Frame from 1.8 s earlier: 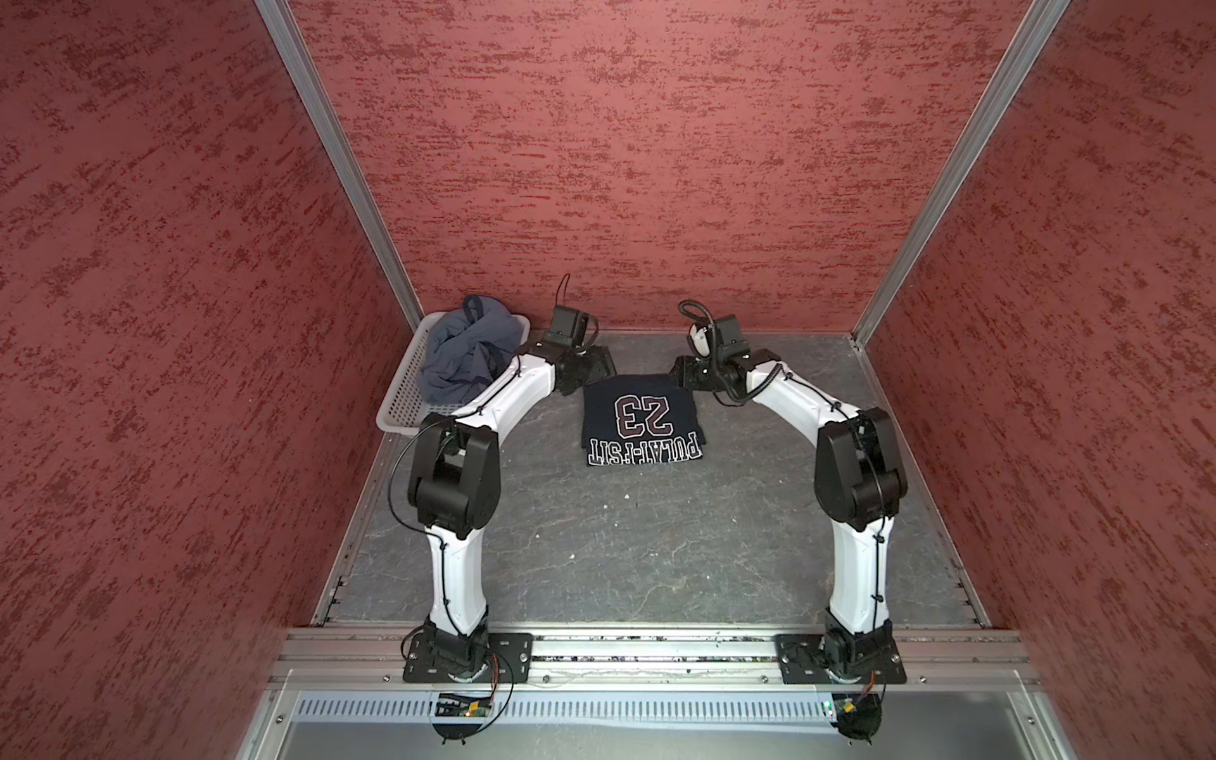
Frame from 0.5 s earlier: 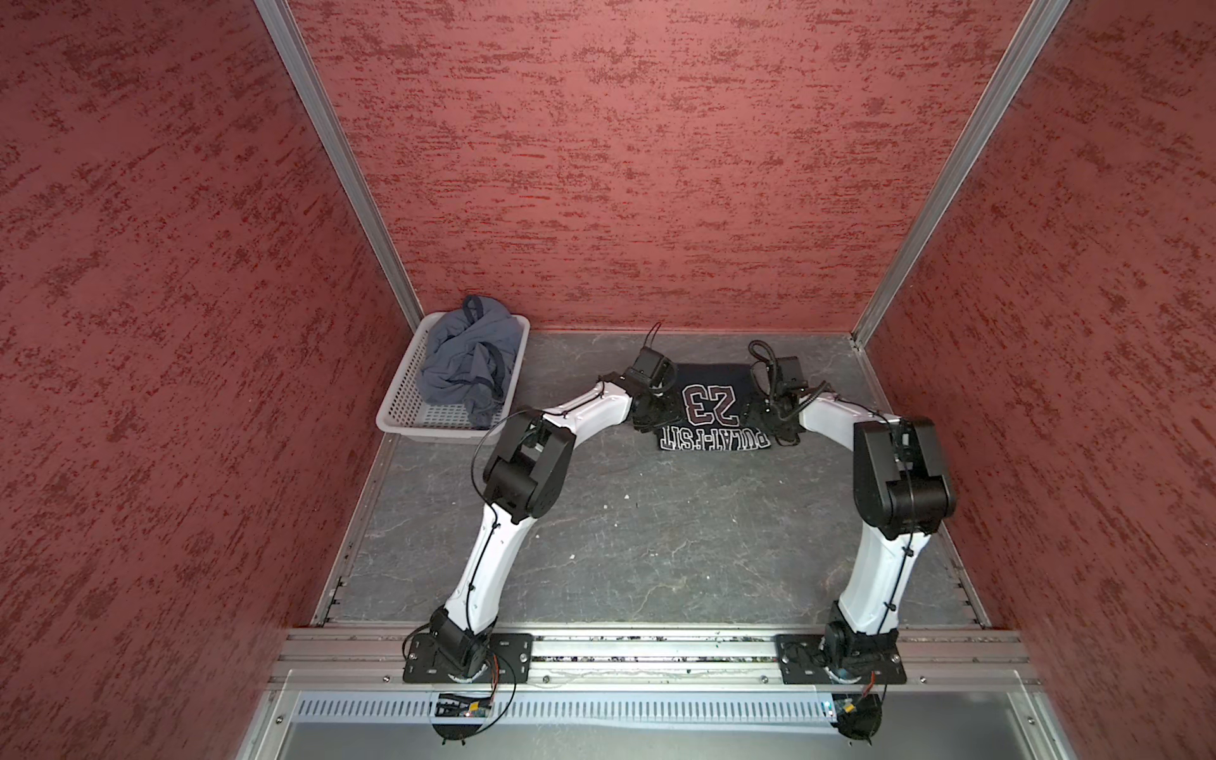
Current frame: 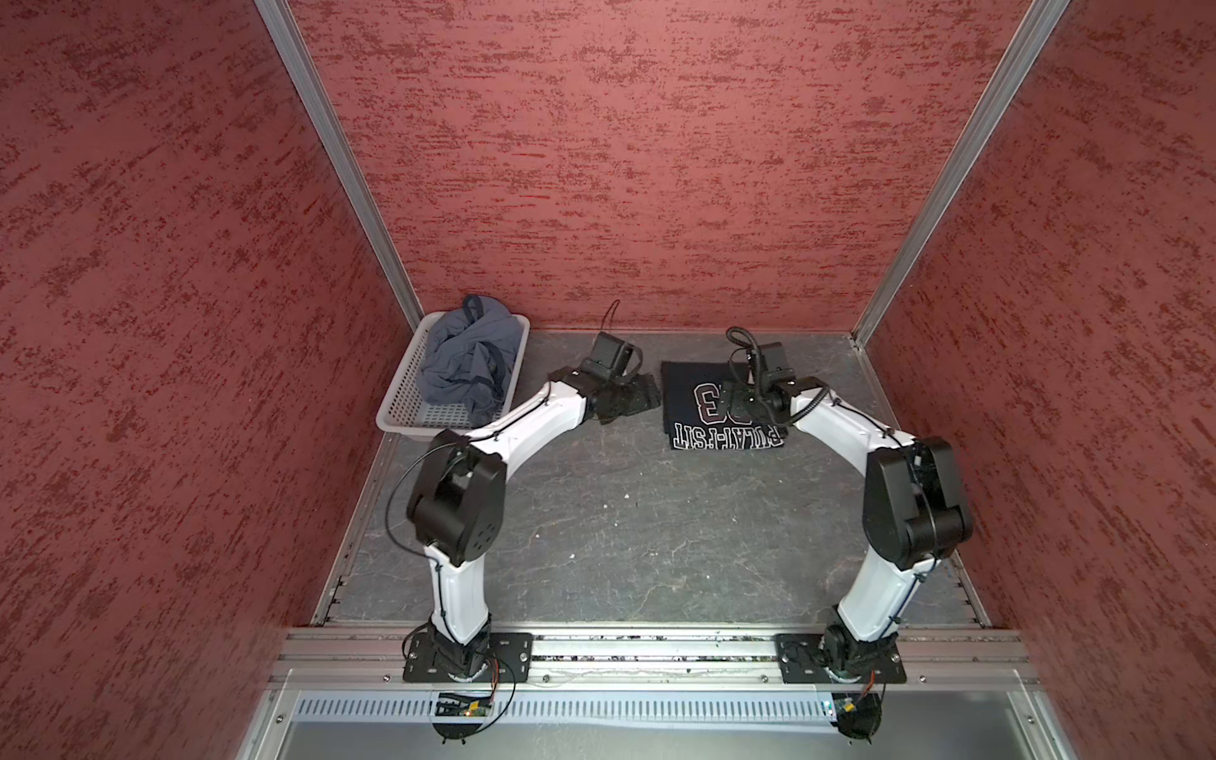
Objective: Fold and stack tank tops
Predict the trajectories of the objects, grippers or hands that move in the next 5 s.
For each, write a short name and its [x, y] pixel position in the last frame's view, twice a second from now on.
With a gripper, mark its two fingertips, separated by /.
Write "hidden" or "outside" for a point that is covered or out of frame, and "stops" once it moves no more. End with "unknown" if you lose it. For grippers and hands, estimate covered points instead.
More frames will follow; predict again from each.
navy number 23 tank top: [722, 405] [726, 401] [785, 381] [796, 384] stops
blue-grey tank top: [469, 355] [469, 355] [469, 355] [469, 355] [470, 356] [473, 359] [475, 339] [550, 318] [610, 344] [629, 396] [648, 448]
robot's left gripper: [625, 409]/[660, 398] [556, 451]/[593, 435] [516, 448]/[552, 426] [485, 426]/[523, 401] [459, 379]/[491, 350] [479, 378]/[498, 358] [481, 336]/[482, 334] [543, 228]/[545, 227] [644, 342]/[647, 341] [572, 454]/[604, 443] [621, 470]/[656, 472]
robot's right gripper: [722, 402]/[763, 411] [715, 417]/[754, 422] [770, 396]/[809, 405] [782, 398]/[822, 410] [759, 397]/[798, 412] [738, 442]/[775, 457] [741, 439]/[779, 454] [745, 435]/[784, 450] [750, 431]/[788, 446] [708, 446]/[744, 456] [690, 453]/[724, 462]

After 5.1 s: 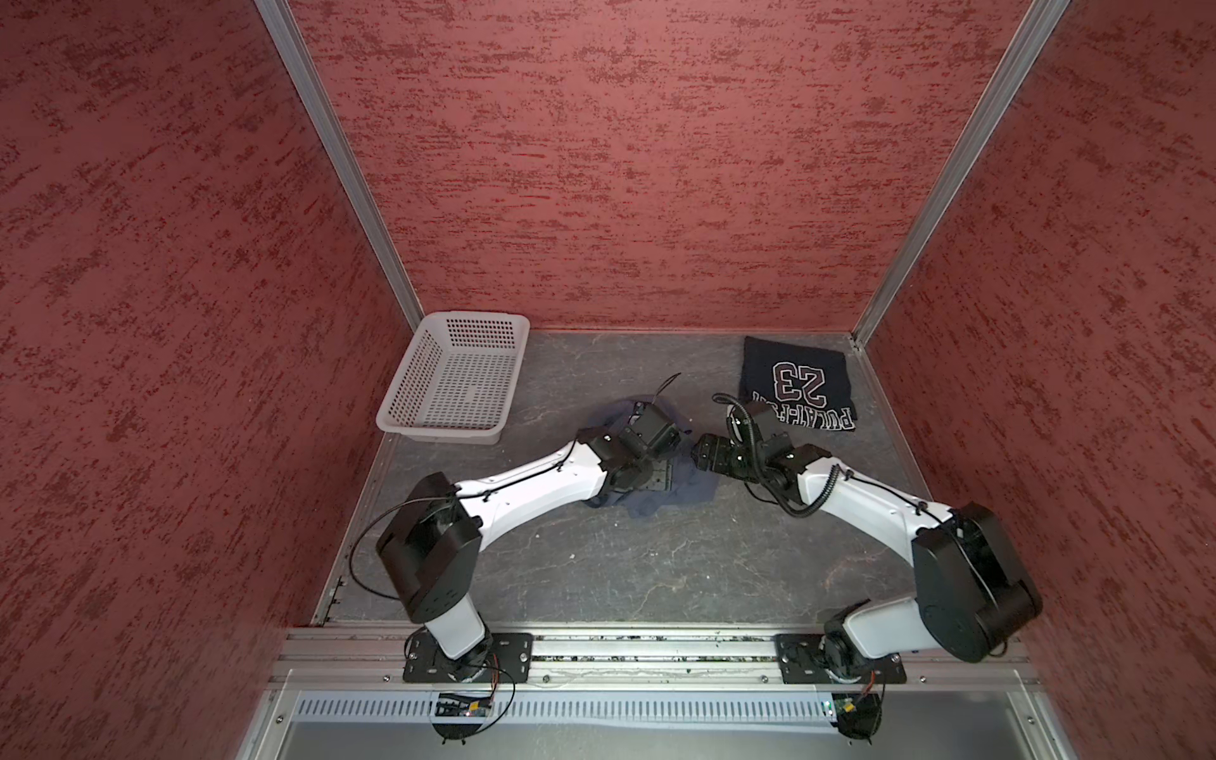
blue-grey tank top: [652, 458] [649, 457] [637, 456] [620, 455] [621, 456] [628, 449] [664, 426] [667, 447] stops
robot's left gripper: [631, 470]/[664, 473] [623, 477]/[639, 479] [592, 447]/[594, 446] [539, 442]/[540, 441] [552, 447]/[553, 447] [544, 417]/[544, 416] [529, 350]/[530, 350] [549, 454]/[551, 453] [511, 466]/[537, 451] [610, 470]/[635, 469] [628, 483]/[647, 482]
robot's right gripper: [692, 452]/[726, 461] [697, 459]/[731, 468] [684, 474]/[715, 480] [667, 476]/[695, 480] [672, 467]/[694, 473] [692, 442]/[692, 442] [794, 374]/[794, 374] [806, 476]/[806, 476] [817, 427]/[817, 427] [802, 420]/[802, 420] [801, 426]/[802, 426]

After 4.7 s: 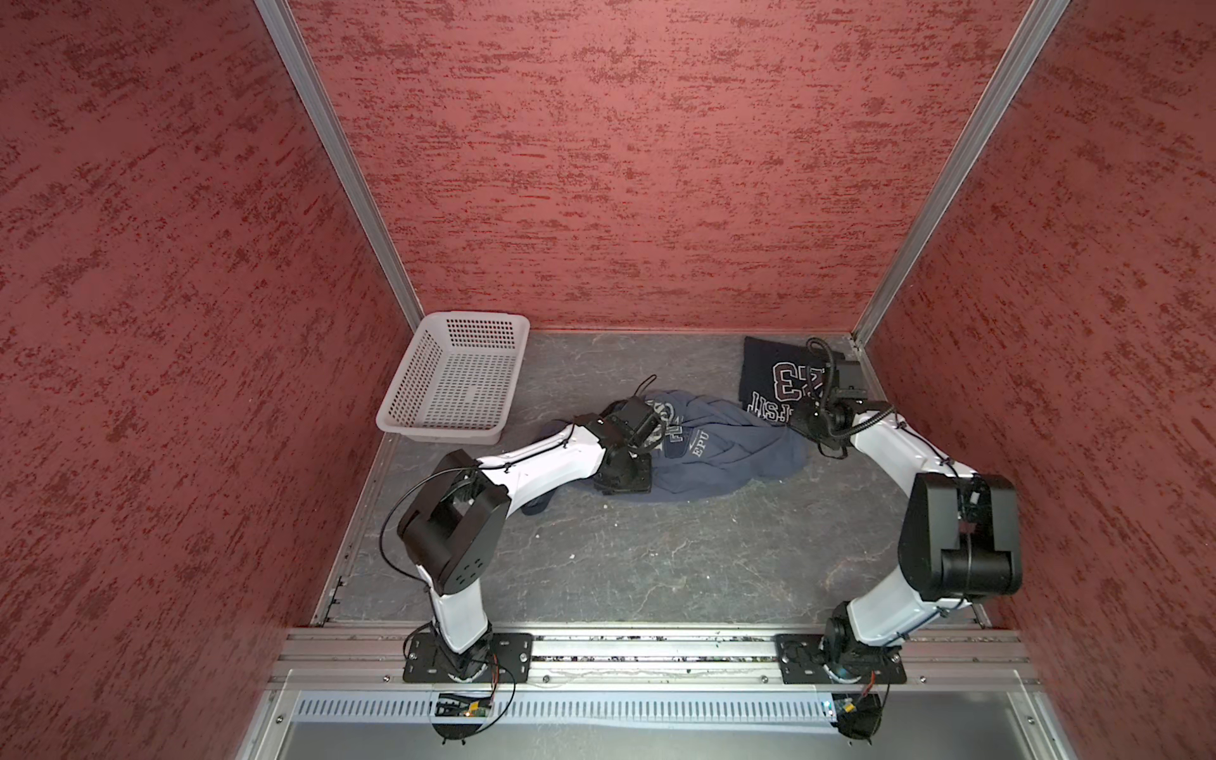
robot's left gripper: [625, 488]/[646, 487] [627, 479]/[645, 478] [631, 469]/[632, 469] [565, 394]/[566, 394] [584, 392]/[585, 392] [583, 406]/[584, 406] [583, 409]/[584, 409] [582, 407]/[583, 407] [580, 395]/[580, 395] [568, 402]/[569, 402] [563, 410]/[564, 410]
robot's right gripper: [801, 424]/[802, 424] [801, 426]/[802, 426] [806, 422]/[806, 422] [832, 404]/[832, 404] [773, 378]/[790, 389] [767, 433]/[786, 447] [754, 456]/[768, 466] [754, 461]/[755, 462] [767, 436]/[767, 436] [735, 446]/[735, 446] [722, 447]/[733, 452]

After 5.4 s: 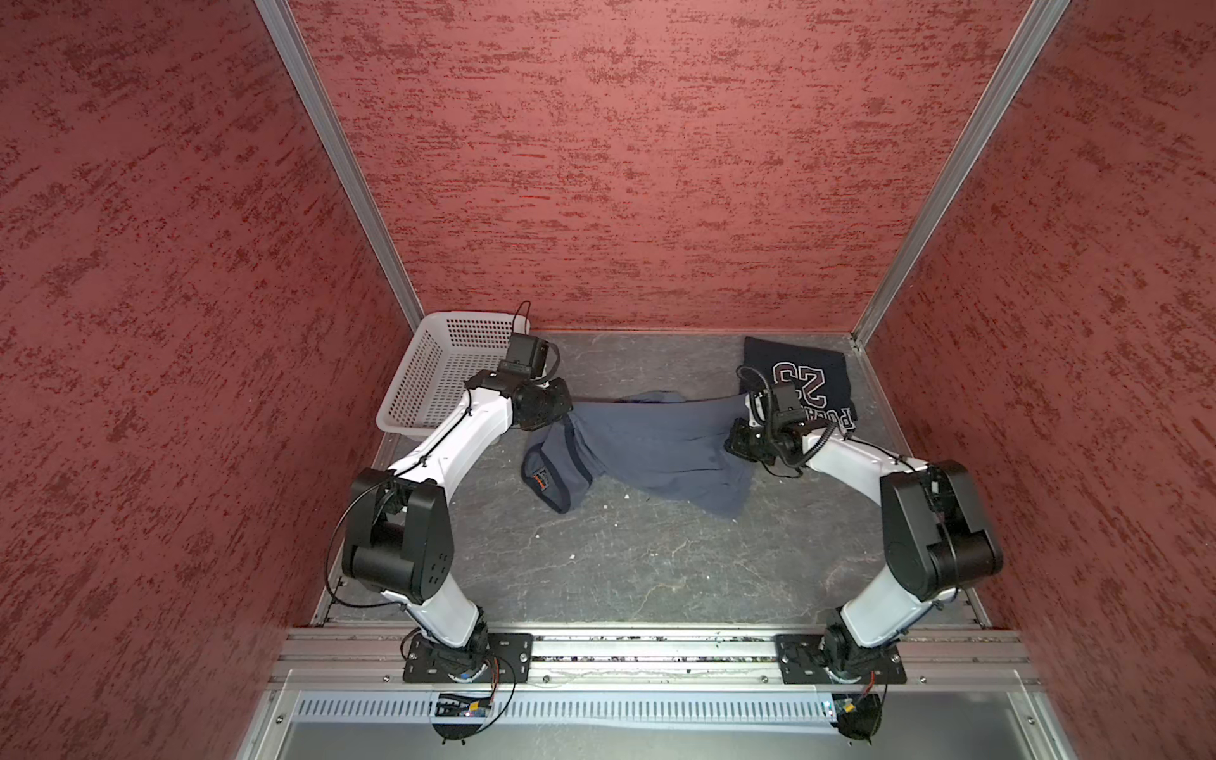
blue-grey tank top: [650, 446] [659, 423] [680, 428] [693, 471] [695, 488] [695, 486] [695, 486] [691, 485] [683, 483] stops
robot's left gripper: [563, 410]/[564, 410] [543, 379]/[544, 379] [502, 358]/[503, 358] [528, 342]/[529, 342] [588, 380]/[601, 375] [597, 426]/[629, 432] [593, 462]/[615, 471] [596, 455]/[598, 455] [540, 381]/[541, 381] [545, 393]/[569, 389] [623, 392]/[645, 392]
robot's right gripper: [725, 444]/[726, 445] [787, 385]/[788, 385] [888, 369]/[888, 369] [916, 348]/[916, 348] [813, 367]/[813, 367] [807, 376]/[807, 376] [806, 383]/[807, 384] [810, 384]/[810, 384] stops

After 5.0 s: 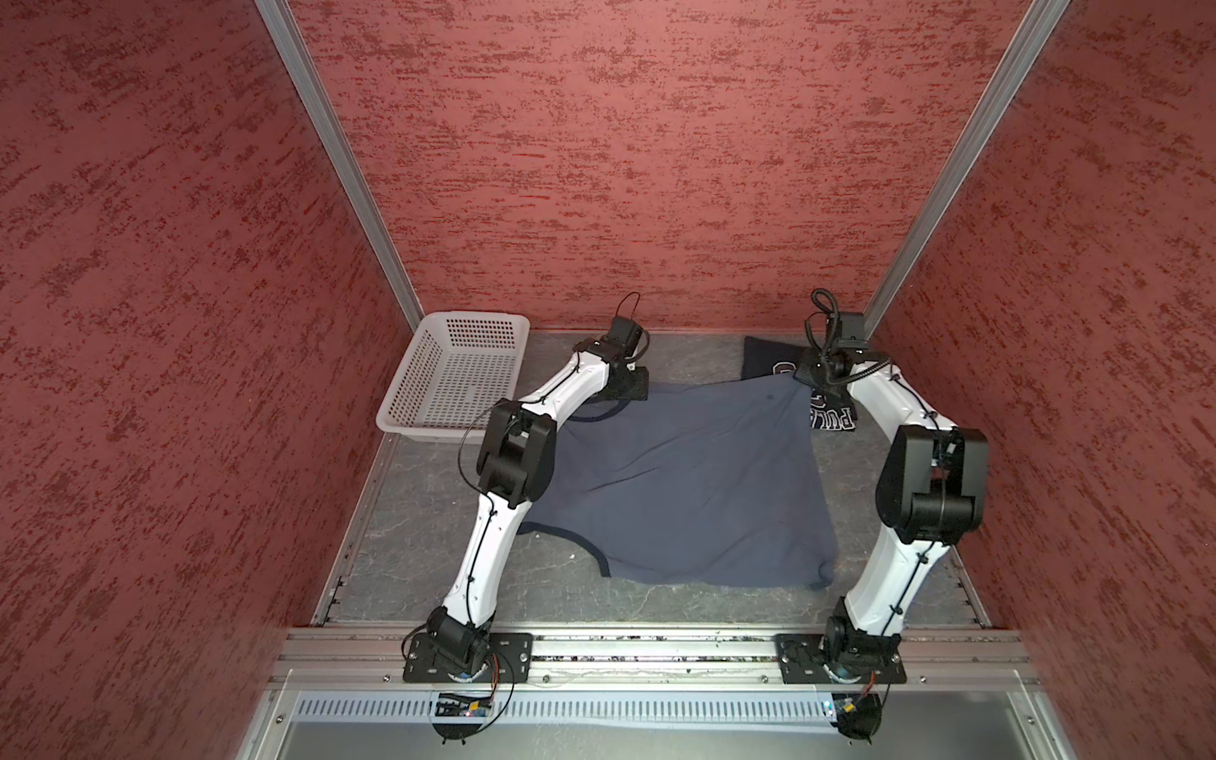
blue-grey tank top: [680, 483] [680, 483] [680, 482] [681, 476] [681, 471] [678, 471] [673, 466] [668, 461] stops
robot's left gripper: [623, 392]/[645, 392] [634, 379]/[640, 379] [630, 385]/[642, 385] [634, 380]/[635, 380] [627, 358]/[629, 358] [603, 392]/[633, 386] [616, 494]/[648, 491] [598, 465]/[624, 456] [594, 461]/[626, 453] [591, 486]/[624, 482] [585, 497]/[617, 493]
robot's right gripper: [811, 375]/[812, 375] [807, 379]/[808, 379] [807, 379]/[807, 379] [810, 380]/[810, 380] [814, 376]/[815, 377] [812, 383]/[839, 399] [787, 459]/[814, 477] [777, 469]/[804, 487] [761, 524]/[789, 541] [768, 573]/[787, 585] [781, 557]/[781, 557]

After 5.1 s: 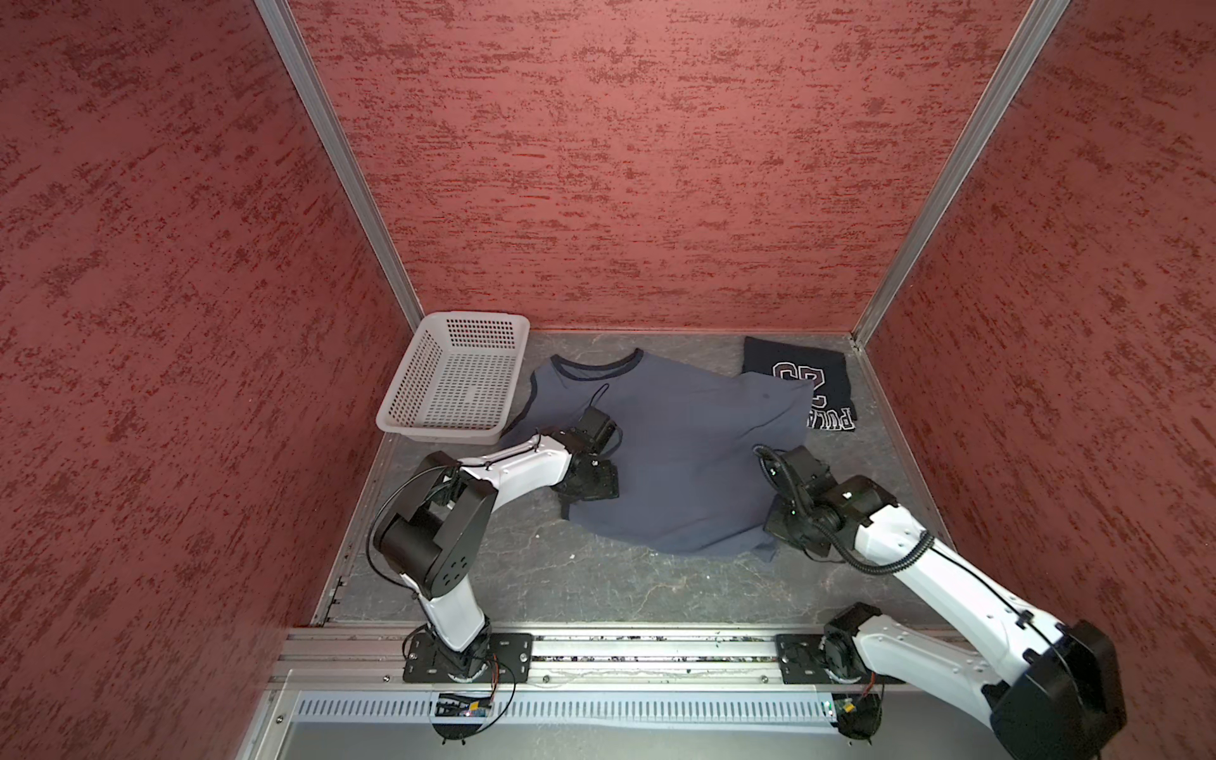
robot's left gripper: [582, 497]/[614, 493] [612, 476]/[646, 486] [581, 503]/[612, 507] [584, 523]/[605, 520] [594, 507]/[595, 507] [582, 502]/[583, 501] [576, 517]/[595, 515] [589, 512]/[592, 512] [579, 497]/[579, 497] [554, 510]/[555, 510] [553, 496]/[568, 493]
robot's right gripper: [782, 531]/[783, 531] [776, 433]/[776, 433] [775, 435]/[775, 435] [779, 451]/[779, 451] [789, 461]/[789, 461] [801, 522]/[801, 522] [804, 538]/[805, 538] [806, 548]/[807, 548] [792, 560]/[792, 560] [788, 578]/[788, 578] [772, 575]/[794, 583]

